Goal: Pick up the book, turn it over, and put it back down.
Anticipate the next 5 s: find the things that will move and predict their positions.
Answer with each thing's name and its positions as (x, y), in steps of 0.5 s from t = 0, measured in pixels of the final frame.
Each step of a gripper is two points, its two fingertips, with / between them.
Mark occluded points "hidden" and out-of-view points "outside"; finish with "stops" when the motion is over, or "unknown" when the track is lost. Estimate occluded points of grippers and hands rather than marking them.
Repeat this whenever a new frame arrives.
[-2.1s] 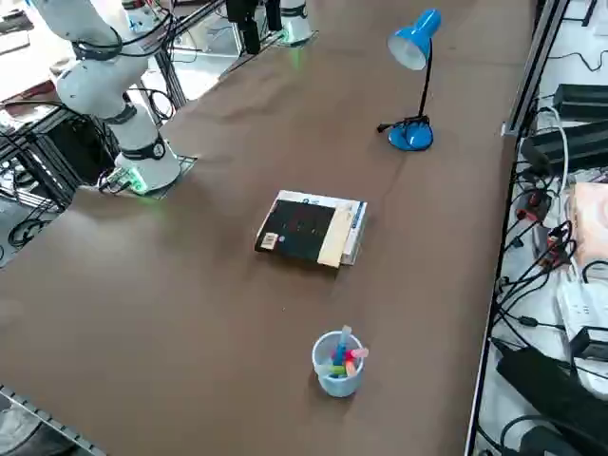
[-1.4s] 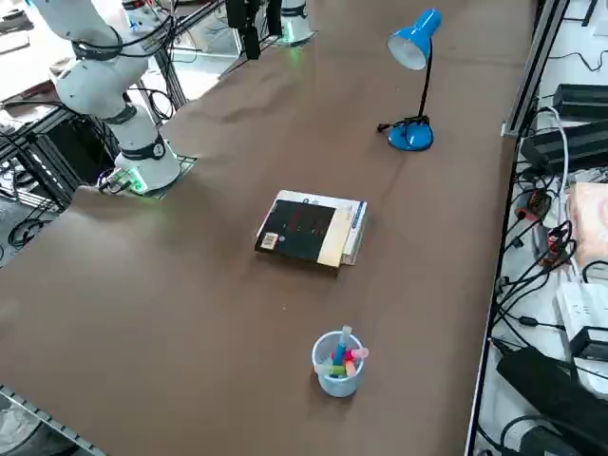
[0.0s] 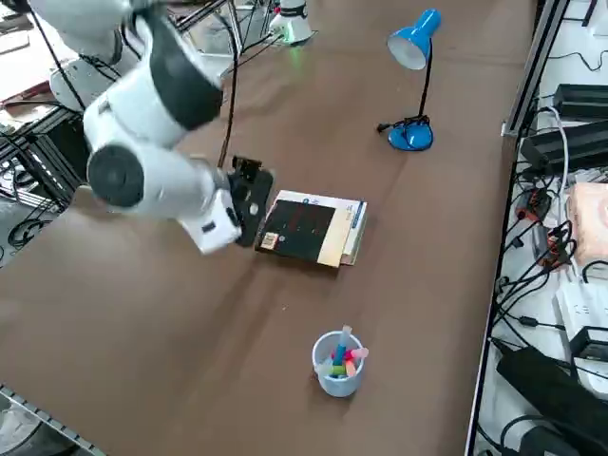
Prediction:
dark book with tan band: (306, 232) (306, 232) (306, 232) (306, 232) (306, 232) (306, 232) (304, 231) (298, 226) (292, 222) (291, 213) (307, 190)
gripper: (252, 224)/(264, 185) (263, 247)/(272, 213) (271, 259)/(277, 228) (274, 265)/(279, 235) (281, 265)/(286, 236) (290, 260)/(294, 233) (293, 256)/(296, 234) (295, 245)/(296, 241) (292, 240)/(292, 235) (288, 208)/(289, 202) (309, 164)/(310, 161)

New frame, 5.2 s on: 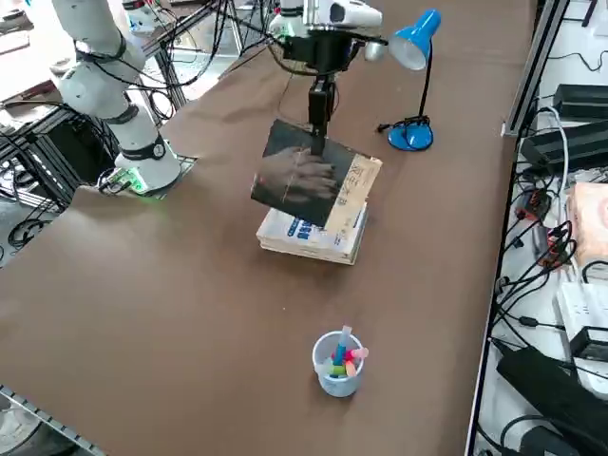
dark book with tan band: (314, 179) (328, 179) (324, 189) (319, 200) (315, 207) stops
gripper: (317, 153)/(318, 151) (327, 154)/(328, 155) (322, 165)/(323, 167) (319, 177)/(320, 180) (316, 186)/(316, 188) (316, 190)/(316, 193) (317, 191)/(317, 194) (315, 189)/(317, 197) (314, 178)/(318, 197) (316, 175)/(322, 194) (316, 183)/(325, 194)

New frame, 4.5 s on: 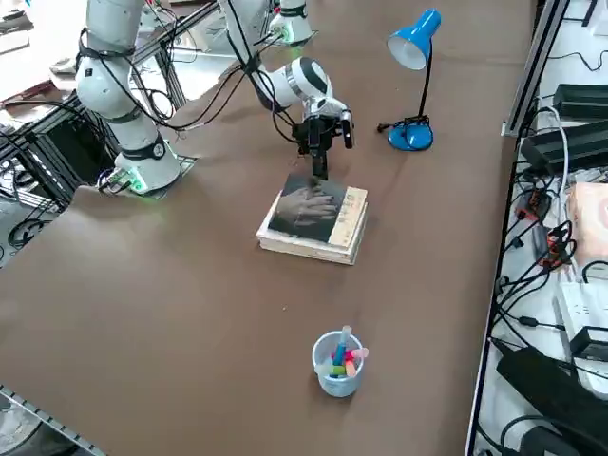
gripper: (316, 175)/(322, 194) (316, 183)/(325, 194) (311, 186)/(323, 191) (310, 195)/(324, 193) (308, 198)/(323, 193) (310, 200)/(326, 192) (314, 198)/(331, 187) (317, 195)/(335, 183) (320, 186)/(341, 176) (326, 155)/(346, 148) (318, 120)/(336, 110)

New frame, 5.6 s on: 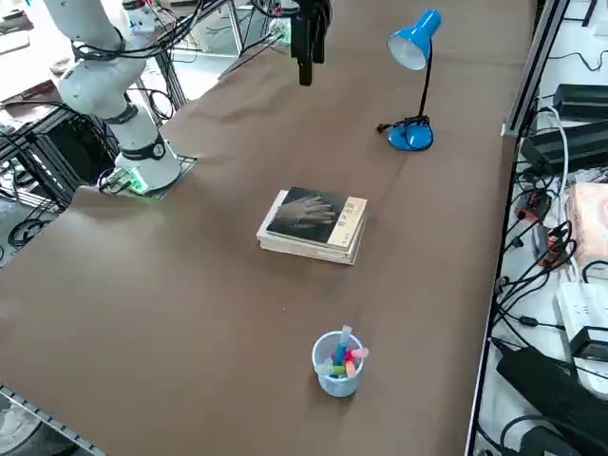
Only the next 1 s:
gripper: (304, 85)/(318, 64) (278, 52)/(294, 31) (261, 53)/(278, 32)

